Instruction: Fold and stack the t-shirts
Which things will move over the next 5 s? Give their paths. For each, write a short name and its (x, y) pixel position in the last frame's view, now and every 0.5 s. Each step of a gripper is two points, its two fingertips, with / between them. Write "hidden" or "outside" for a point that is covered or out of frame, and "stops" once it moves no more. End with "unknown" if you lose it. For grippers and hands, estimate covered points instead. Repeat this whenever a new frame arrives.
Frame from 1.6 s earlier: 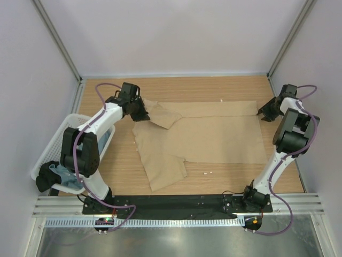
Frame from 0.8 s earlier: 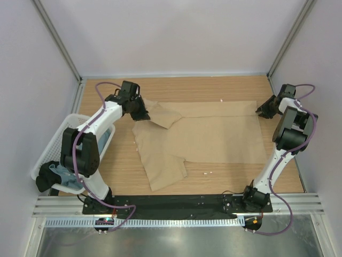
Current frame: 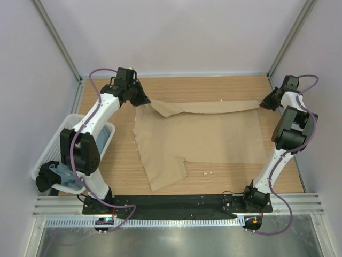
robot's left gripper: (149, 102)/(149, 102) (148, 82)/(148, 82) (153, 71)/(153, 71) (152, 73)/(152, 73) (148, 91)/(148, 91) (145, 106)/(145, 106) (145, 117)/(145, 117) (138, 130)/(144, 121) (138, 98)/(144, 95) (138, 106)/(143, 103) (141, 105)/(143, 103)
robot's right gripper: (261, 106)/(261, 106) (258, 96)/(258, 96) (257, 89)/(257, 89) (255, 93)/(255, 93) (257, 97)/(257, 97) (259, 102)/(259, 102) (259, 107)/(259, 107) (256, 111)/(262, 117) (258, 94)/(265, 101) (256, 97)/(262, 102) (251, 99)/(258, 103)

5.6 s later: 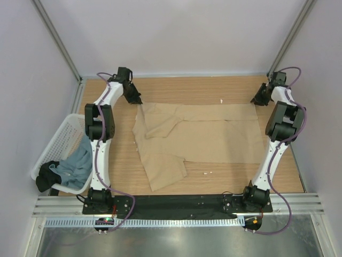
tan t-shirt: (195, 138) (194, 132) stops
robot's left gripper: (141, 103)/(141, 103) (138, 100)/(138, 100) (133, 100)/(140, 94) (131, 109)/(138, 106) (139, 128)/(146, 124) (150, 125)/(150, 125) (150, 104)/(150, 104) (149, 100)/(149, 100) (151, 98)/(151, 98) stops
robot's right gripper: (251, 102)/(253, 103) (256, 99)/(256, 99) (253, 89)/(262, 97) (232, 89)/(239, 93) (166, 124)/(171, 126) (166, 124)/(172, 127) (166, 123)/(171, 126) (163, 119)/(165, 122) (163, 117)/(165, 120) (163, 114)/(165, 117) (162, 116)/(162, 116)

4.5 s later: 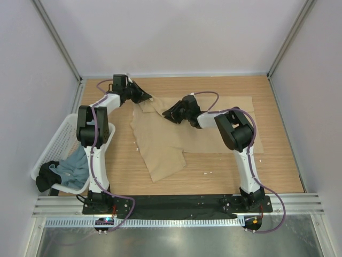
robot's left gripper: (151, 97)/(151, 97) (151, 97)/(151, 97) (150, 106)/(150, 106) (147, 119)/(147, 119) (146, 130)/(146, 130) (141, 133)/(145, 129) (148, 112)/(150, 110) (147, 103)/(151, 100) (142, 109)/(147, 107) (133, 156)/(139, 153) (137, 155)/(142, 153)
robot's right gripper: (163, 114)/(165, 117) (162, 116)/(162, 116) (166, 118)/(166, 118) (170, 118)/(170, 118) (175, 125)/(175, 125) (179, 127)/(183, 128) (184, 109)/(189, 112) (207, 103)/(214, 108) (225, 126)/(237, 134) (237, 141)/(248, 150) (242, 143)/(253, 152)

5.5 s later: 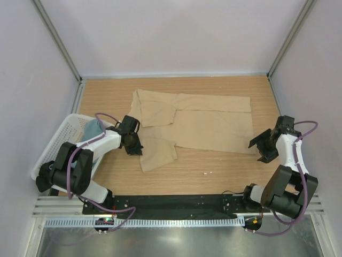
tan t-shirt: (189, 125) (189, 125) (189, 125) (188, 127) (188, 130) (189, 126) (190, 120) stops
robot's left gripper: (141, 154)/(141, 154) (141, 149)/(141, 149) (142, 149)/(142, 149) (142, 148)/(142, 148) (140, 153)/(140, 153) (145, 123)/(145, 123) (145, 106)/(145, 106) (145, 107)/(145, 107) (144, 106)/(147, 104) (139, 110)/(142, 108) (154, 124)/(158, 122)
robot's right gripper: (250, 148)/(258, 159) (252, 149)/(256, 155) (253, 151)/(255, 155) (254, 153)/(254, 153) (256, 159)/(256, 159) (259, 137)/(259, 137) (254, 121)/(254, 121) (252, 120)/(252, 120) (252, 113)/(257, 118) (224, 116)/(231, 120) (180, 124)/(180, 124)

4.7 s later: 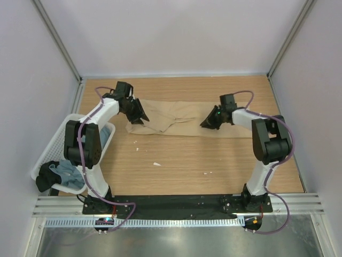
robot's left gripper: (145, 123)/(149, 120) (154, 123)/(157, 121) (154, 122)/(158, 120) (158, 121)/(164, 117) (160, 125)/(170, 126) (157, 124)/(168, 126) (162, 131)/(163, 131) (164, 123)/(164, 123) (165, 122)/(165, 122) (166, 118)/(166, 118) (166, 122)/(166, 122)
robot's right gripper: (201, 125)/(202, 126) (176, 122)/(176, 122) (173, 122)/(173, 122) (173, 123)/(173, 123) (173, 122)/(173, 122) (172, 124)/(172, 124) (171, 124)/(171, 124) (171, 123)/(171, 123) (168, 119)/(168, 119) (168, 120)/(168, 120) (169, 115)/(169, 115)

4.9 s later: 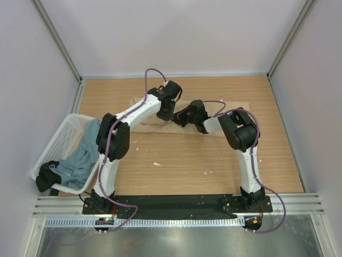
tan t-shirt: (190, 117) (190, 116) (190, 116) (190, 116) (190, 116) (190, 116) (189, 116) (189, 116) (193, 116) (193, 124) (190, 140)
robot's left gripper: (166, 120)/(166, 120) (164, 121)/(172, 123) (141, 104)/(148, 102) (145, 106)/(150, 104) (144, 106)/(147, 105) (146, 108)/(146, 108) (144, 108)/(144, 108) (140, 111)/(146, 109) (148, 119)/(152, 118) (148, 118)/(151, 117) (140, 104)/(148, 104)
robot's right gripper: (169, 117)/(169, 117) (172, 113)/(173, 114) (175, 118)/(177, 122) (172, 110)/(177, 114) (171, 112)/(175, 115) (171, 115)/(173, 116) (175, 116)/(175, 116) (177, 116)/(181, 118) (193, 122)/(200, 125) (196, 142)/(203, 144) (176, 138)/(188, 144)

